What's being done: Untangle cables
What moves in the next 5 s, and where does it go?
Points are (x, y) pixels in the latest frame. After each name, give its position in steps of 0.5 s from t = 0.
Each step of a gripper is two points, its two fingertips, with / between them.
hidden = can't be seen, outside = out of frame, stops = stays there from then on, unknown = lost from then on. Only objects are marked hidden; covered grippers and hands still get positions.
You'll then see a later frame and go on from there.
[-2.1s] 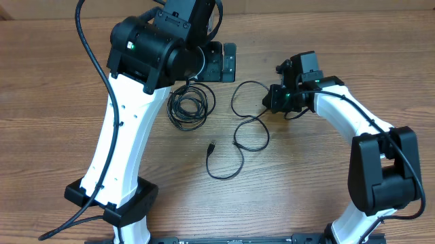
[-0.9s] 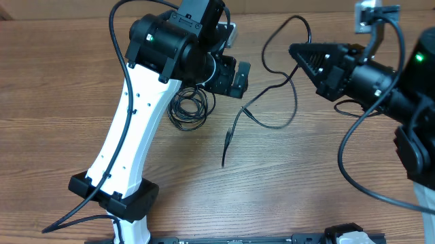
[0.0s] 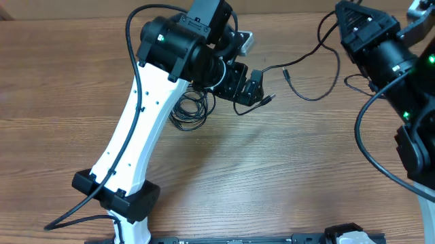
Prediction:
black USB cable: (302, 68) (299, 54) (299, 60) (304, 63) (313, 54) (316, 71) (304, 51) (297, 53) (294, 52) (299, 50) (302, 49)
robot's left gripper: (226, 88)/(262, 97) (227, 91)/(260, 104) (234, 98)/(248, 104) (229, 100)/(242, 106) (228, 100)/(241, 105) (228, 95)/(260, 107) (226, 91)/(258, 104) (219, 72)/(252, 87) (229, 67)/(250, 79) (234, 70)/(244, 76) (234, 67)/(247, 74)
robot's right gripper: (339, 9)/(339, 9) (330, 1)/(330, 1) (328, 3)/(328, 3) (342, 13)/(342, 13) (357, 18)/(357, 18) (346, 18)/(346, 18) (340, 5)/(340, 5) (335, 4)/(335, 4) outside outside outside

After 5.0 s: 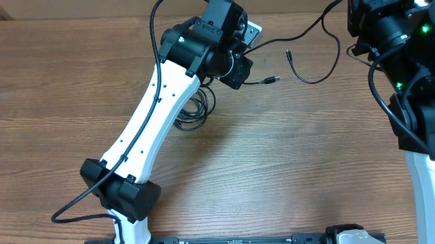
black USB cable: (302, 49) (299, 49) (299, 50) (302, 51) (307, 64) (301, 66) (296, 71) (305, 85) (306, 88) (305, 90) (303, 90)
robot's left gripper: (234, 68)/(247, 75) (231, 60)/(245, 68) (239, 61)/(244, 64) (242, 64)/(242, 64) (239, 68)/(242, 69) (246, 72)/(246, 72) (239, 72)/(239, 72) (228, 76)/(251, 80) (220, 76)/(255, 79) (205, 83)/(240, 81) (192, 90)/(230, 90)
robot's right gripper: outside outside outside outside (354, 18)/(354, 18) (346, 26)/(346, 27) (336, 43)/(336, 43) (333, 48)/(333, 48) (333, 48)/(333, 48) (329, 52)/(329, 52) (327, 53)/(327, 53)

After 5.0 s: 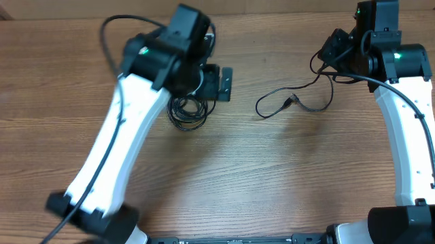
black USB cable: (302, 90) (301, 89) (300, 87) (294, 75) (286, 59) (291, 57) (293, 50) (290, 34) (306, 33) (335, 40) (364, 47)
robot's left gripper: (189, 92)/(228, 92) (161, 107)/(204, 109) (153, 122)/(196, 124) (141, 136)/(184, 139) (150, 132)/(191, 134) (156, 138)/(196, 142) (136, 154)/(177, 160) stops
robot's right gripper: (327, 53)/(327, 53) (324, 54)/(324, 54) (322, 54)/(322, 54) (312, 41)/(312, 41) (301, 20)/(301, 20) (307, 23)/(307, 23) (309, 16)/(309, 16) outside outside outside (408, 14)/(408, 14)

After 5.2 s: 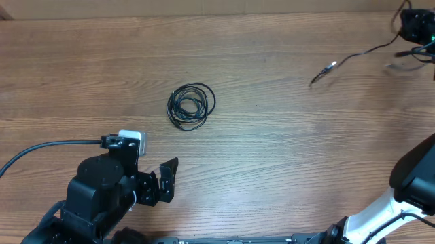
black USB cable: (375, 49) (321, 37) (355, 57) (375, 70) (375, 70) (375, 70) (374, 69) (373, 68) (372, 67) (370, 66) (418, 54)
robot's right gripper: (404, 13)/(404, 13) outside (398, 16)/(399, 16) outside (362, 50)/(382, 68) (340, 71)/(359, 89) (334, 82)/(348, 99) (329, 94)/(340, 106) (331, 94)/(337, 102) (342, 95)/(342, 95) (416, 67)/(416, 67)

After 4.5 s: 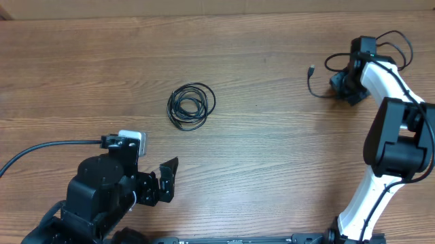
black USB cable: (370, 66) (418, 54) (412, 55) (401, 62) (401, 62) (400, 62) (399, 60) (398, 57) (393, 47) stops
robot's right gripper: (342, 95)/(342, 95) (416, 67)/(416, 67) (413, 52)/(413, 52) (395, 44)/(413, 66) (366, 66)/(384, 80) (357, 71)/(372, 78) (357, 78)/(361, 80) (359, 63)/(359, 63) (361, 24)/(385, 42) (326, 44)/(343, 64) (249, 77)/(271, 86)

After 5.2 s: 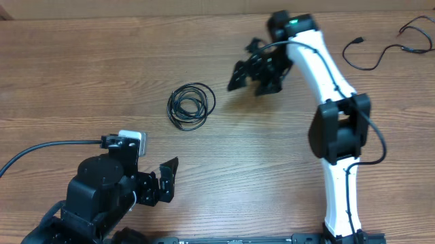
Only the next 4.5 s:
second black cable: (191, 106) (191, 106) (191, 106) (191, 107) (190, 107) (192, 99) (190, 74) (196, 45) (213, 61) (232, 88)
small coiled black cable: (189, 107) (189, 107) (189, 107) (189, 107) (190, 107) (195, 107) (202, 102) stops
robot's right gripper: (229, 91)/(253, 95) (196, 105)/(218, 102) (201, 104)/(216, 102) (200, 105)/(208, 104) (207, 106)/(207, 106) (205, 98)/(205, 98) (199, 52)/(199, 52) (210, 12)/(210, 12) (230, 25)/(230, 25) (232, 59)/(232, 59)

